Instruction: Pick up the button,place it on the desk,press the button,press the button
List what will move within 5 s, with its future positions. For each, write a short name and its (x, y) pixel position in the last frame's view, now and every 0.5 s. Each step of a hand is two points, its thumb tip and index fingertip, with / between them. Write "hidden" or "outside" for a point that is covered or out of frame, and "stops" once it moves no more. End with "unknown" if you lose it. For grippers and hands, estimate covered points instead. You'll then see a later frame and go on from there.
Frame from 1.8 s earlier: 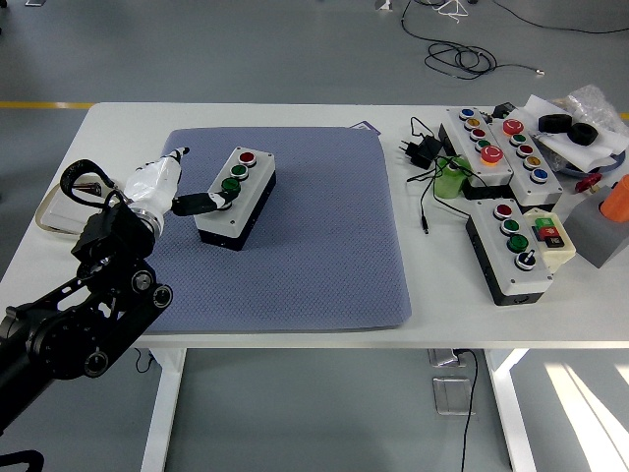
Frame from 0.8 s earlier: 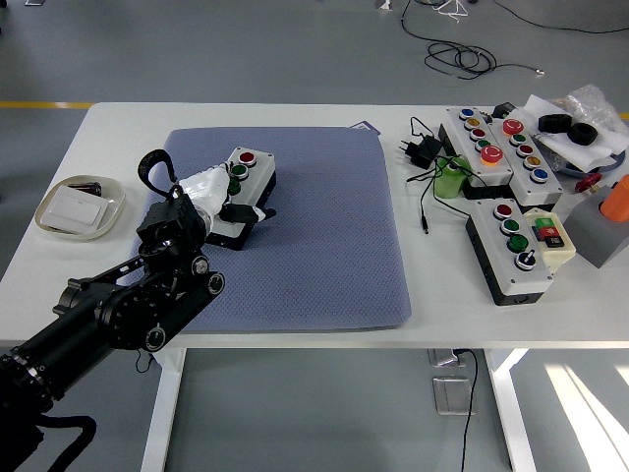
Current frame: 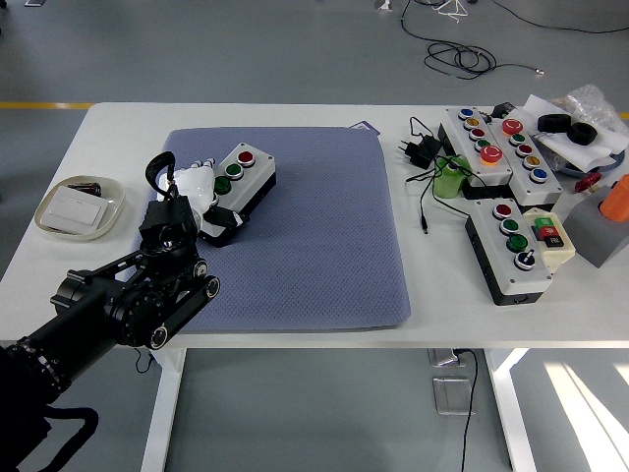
grey push-button box: (233, 194) (225, 188) (219, 182) (249, 181) (296, 189) (308, 210) (304, 230) stops
white robot hand: (248, 218)/(213, 161) (232, 211)/(203, 155) (224, 203)/(198, 150) (247, 203)/(233, 150) (283, 215)/(287, 157) (294, 236)/(305, 176) (290, 255)/(303, 197) (288, 258)/(301, 204) (289, 253)/(305, 194) (303, 226)/(323, 153) (313, 215)/(329, 156)

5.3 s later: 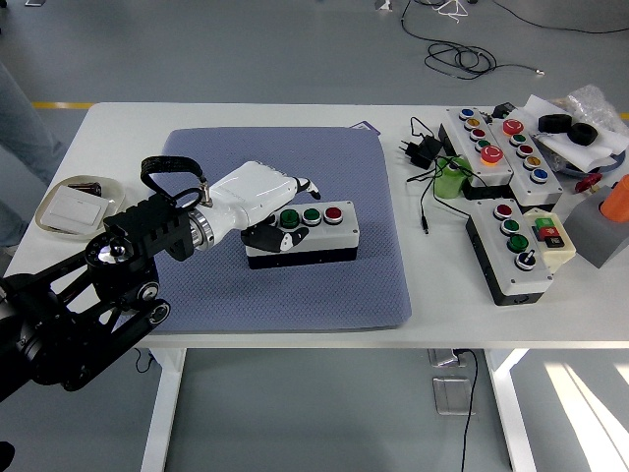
white robot hand: (308, 231)/(318, 197) (307, 239)/(314, 208) (305, 247)/(312, 213) (306, 252)/(316, 215) (325, 241)/(336, 205) (325, 246)/(334, 211) (323, 247)/(333, 208) (321, 186)/(325, 146) (233, 102)/(234, 94) (147, 97)/(163, 111) (114, 119)/(138, 129)

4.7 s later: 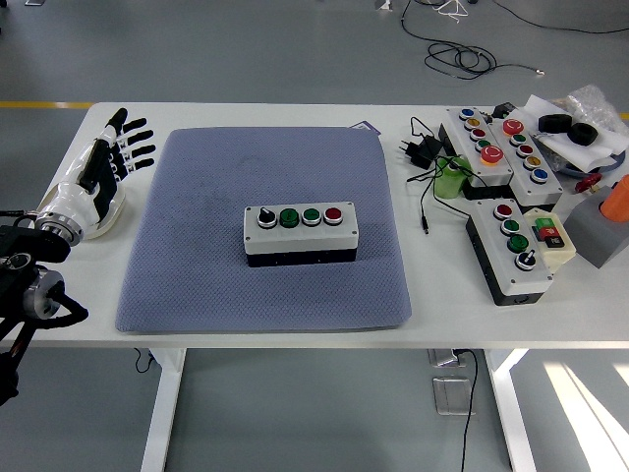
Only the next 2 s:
white robot hand: (124, 109)/(145, 121) (107, 126)/(133, 135) (113, 137)/(142, 143) (112, 134)/(141, 138) (108, 133)/(136, 139)

